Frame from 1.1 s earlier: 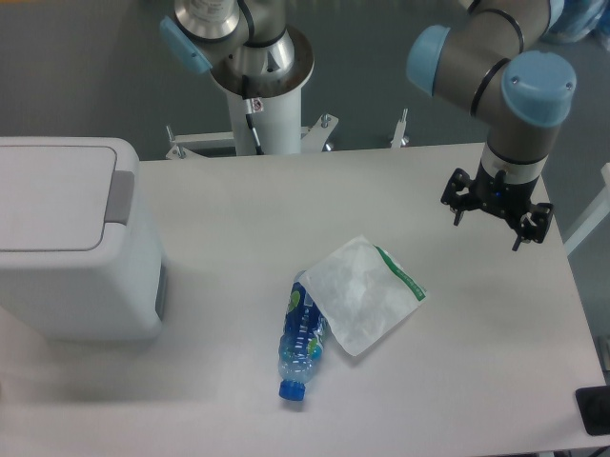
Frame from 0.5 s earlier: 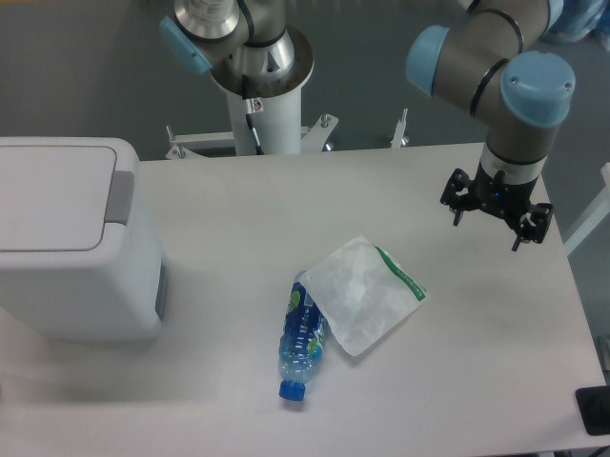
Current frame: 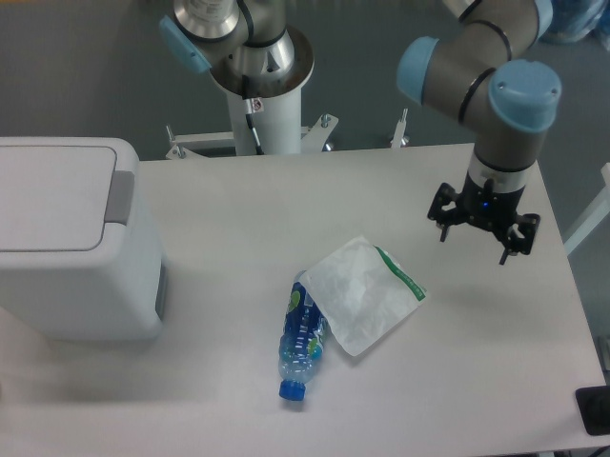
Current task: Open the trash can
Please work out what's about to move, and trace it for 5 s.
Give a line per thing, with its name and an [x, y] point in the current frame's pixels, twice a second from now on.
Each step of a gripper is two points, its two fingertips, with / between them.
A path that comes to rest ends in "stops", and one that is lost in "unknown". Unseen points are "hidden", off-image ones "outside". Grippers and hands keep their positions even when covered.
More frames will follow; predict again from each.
white trash can lid: [53, 198] [53, 198] [53, 198] [53, 198] [53, 198] [53, 198] [53, 198] [46, 188] [36, 175] hidden hidden
gripper: [512, 257]/[456, 236] [452, 258]/[394, 248] [369, 276]/[307, 268] [306, 257]/[241, 243] [256, 224]/[191, 205] [226, 221]/[159, 199] [207, 219]/[141, 196] [203, 222]/[138, 200] [208, 229]/[144, 208] [211, 229]/[145, 209] [290, 228]/[223, 211]

